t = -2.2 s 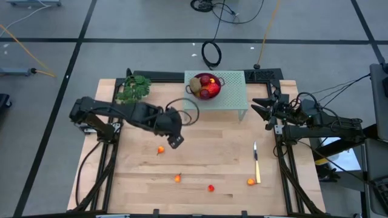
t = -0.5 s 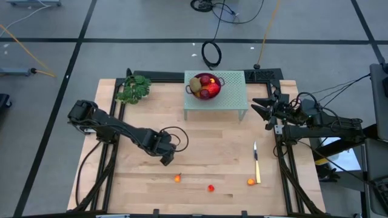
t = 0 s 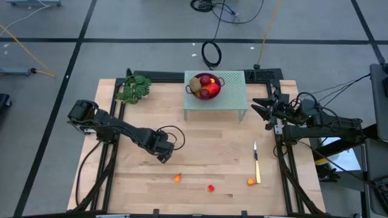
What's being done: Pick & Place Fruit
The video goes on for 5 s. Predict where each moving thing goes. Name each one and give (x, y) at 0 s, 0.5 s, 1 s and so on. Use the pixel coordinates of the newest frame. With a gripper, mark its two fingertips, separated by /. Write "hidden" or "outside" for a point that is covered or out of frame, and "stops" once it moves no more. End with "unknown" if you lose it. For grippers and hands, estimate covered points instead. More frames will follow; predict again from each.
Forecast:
robot's left gripper: (153, 145)/(162, 154) (159, 143)/(166, 151) (154, 145)/(162, 151) (158, 145)/(165, 152) (157, 147)/(164, 154) (157, 149)/(165, 155) (155, 152)/(161, 160) (155, 150)/(162, 158) (155, 150)/(161, 157) (157, 151)/(160, 154) (176, 142)/(179, 145)

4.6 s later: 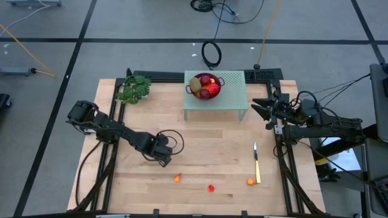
small yellow-orange fruit: hidden hidden (199, 79) (203, 75) (203, 68) (198, 66) (197, 69) (198, 71) (198, 71) stops
robot's left gripper: (159, 152)/(161, 154) (181, 134)/(183, 138) (194, 91)/(196, 94) (205, 73)/(209, 75) (203, 66)/(206, 69) (200, 67)/(203, 69) (197, 69)/(199, 71) (198, 71)/(200, 73) (198, 72)/(200, 74) stops

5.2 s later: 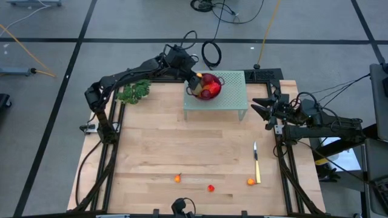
robot's left gripper: (199, 76)/(201, 78) (198, 75)/(201, 78) (197, 72)/(201, 77) (194, 67)/(199, 72) (196, 97)/(200, 106) (187, 127)/(192, 135) (176, 149)/(183, 155) (171, 166)/(178, 170) (170, 172)/(178, 176) (173, 181)/(181, 184) (174, 181)/(183, 183)
robot's right gripper: (252, 104)/(253, 99) (252, 103)/(254, 98) (252, 103)/(254, 98) (252, 103)/(254, 98) (252, 104)/(253, 99) (251, 105)/(253, 100) (250, 109)/(252, 103) (248, 117)/(249, 111) (253, 118)/(253, 112) stops

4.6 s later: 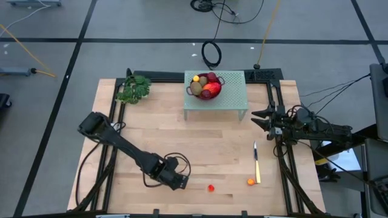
small orange fruit with stem: hidden hidden hidden hidden hidden hidden (199, 108) (197, 79) (200, 71) (207, 78) (207, 81)
robot's left gripper: (172, 182)/(181, 185) (175, 179)/(183, 181) (175, 177)/(183, 179) (174, 179)/(183, 181) (176, 179)/(180, 180) (192, 164)/(195, 165) (200, 108)/(203, 108) (197, 76)/(200, 77) (201, 71)/(204, 73) (205, 78)/(208, 81) (206, 81)/(208, 83)

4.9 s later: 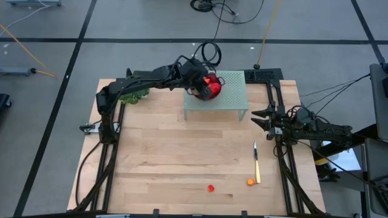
robot's left gripper: (205, 81)/(208, 84) (205, 80)/(209, 84) (204, 74)/(208, 79) (202, 72)/(207, 76) (209, 99)/(214, 104) (214, 141)/(218, 148) (212, 153)/(215, 160) (203, 160)/(205, 167) (193, 155)/(194, 161) (177, 143)/(178, 149) (166, 135)/(166, 141)
robot's right gripper: (253, 118)/(253, 112) (253, 118)/(253, 112) (253, 118)/(253, 112) (253, 118)/(253, 112) (253, 118)/(253, 112) (253, 118)/(253, 112) (253, 118)/(253, 112) (253, 119)/(253, 114) (254, 119)/(252, 114) (242, 127)/(240, 122) (225, 142)/(224, 135)

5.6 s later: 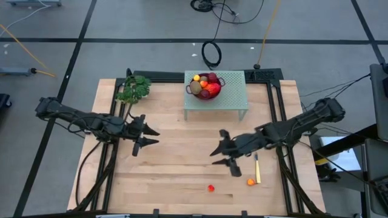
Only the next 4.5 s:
robot's left gripper: (160, 135)/(159, 141) (156, 138)/(154, 145) (156, 141)/(153, 147) (155, 141)/(153, 148) (155, 141)/(153, 148) (155, 141)/(153, 148) (155, 141)/(153, 148) (155, 141)/(153, 148) (155, 141)/(152, 148) (149, 140)/(147, 146)
robot's right gripper: (213, 162)/(211, 155) (207, 185)/(206, 178) (210, 195)/(208, 188) (211, 192)/(209, 185) (212, 191)/(209, 184) (212, 192)/(208, 183) (213, 193)/(208, 184) (213, 191)/(208, 183) (210, 189)/(208, 185) (208, 190)/(207, 187)

